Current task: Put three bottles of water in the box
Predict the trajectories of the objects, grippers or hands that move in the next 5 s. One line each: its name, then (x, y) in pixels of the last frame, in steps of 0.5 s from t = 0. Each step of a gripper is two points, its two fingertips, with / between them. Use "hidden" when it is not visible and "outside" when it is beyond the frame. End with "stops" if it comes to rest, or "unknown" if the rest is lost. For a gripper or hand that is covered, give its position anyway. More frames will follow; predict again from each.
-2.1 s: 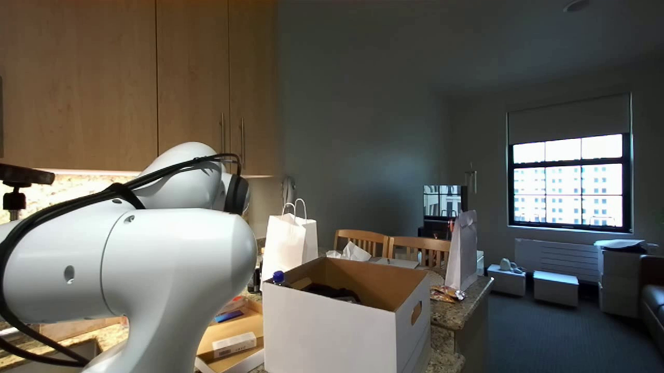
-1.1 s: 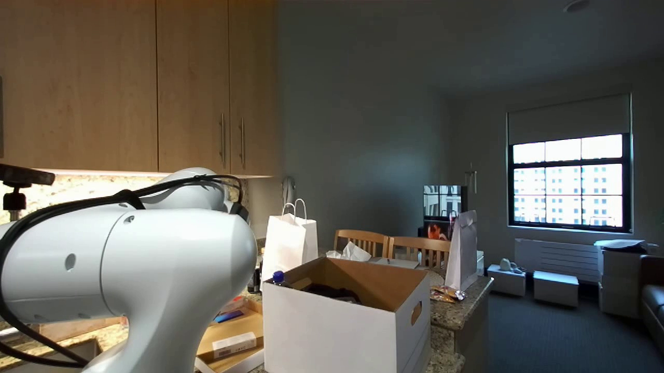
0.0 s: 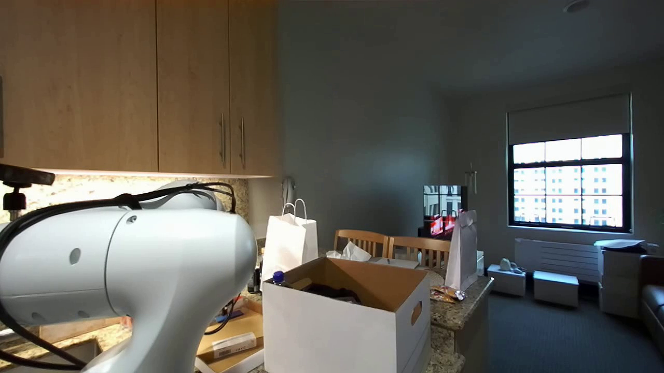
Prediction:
clear plastic container with red and blue contents: (227, 309) (227, 309) (227, 309) (227, 309) (227, 309) (227, 309) (228, 308) (227, 305) (225, 293) (232, 273) (249, 253)
gripper: (225, 315)/(207, 311) (224, 320)/(211, 318) (222, 321)/(211, 319) (227, 313)/(210, 311) (220, 319)/(203, 316) (212, 322)/(202, 320) (212, 323)/(206, 322) (213, 320)/(208, 319) (207, 305)/(202, 305) (223, 276)/(219, 276) (236, 263)/(234, 263)

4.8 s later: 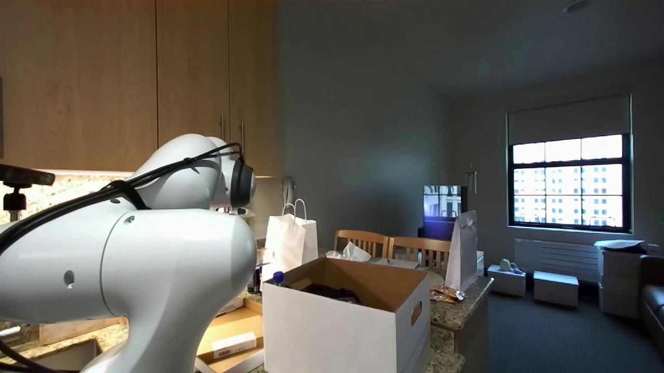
clear plastic container with red and blue contents: (241, 260) (261, 244) (280, 228) (304, 216) (328, 217) (334, 247) (328, 297) stops
gripper: (232, 267)/(229, 267) (243, 254)/(242, 254) (259, 235)/(259, 234) (278, 220)/(278, 217) (299, 216)/(302, 211) (298, 236)/(304, 230) (274, 256)/(290, 241) (254, 249)/(269, 232) (254, 234)/(264, 221) (266, 194)/(269, 192) (274, 196)/(266, 196)

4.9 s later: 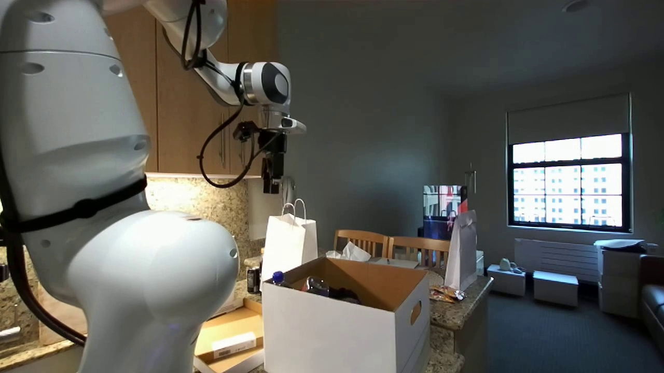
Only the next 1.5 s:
gripper: (275, 194)/(268, 194) (258, 210)/(243, 210) (243, 228)/(221, 229) (249, 235)/(230, 231)

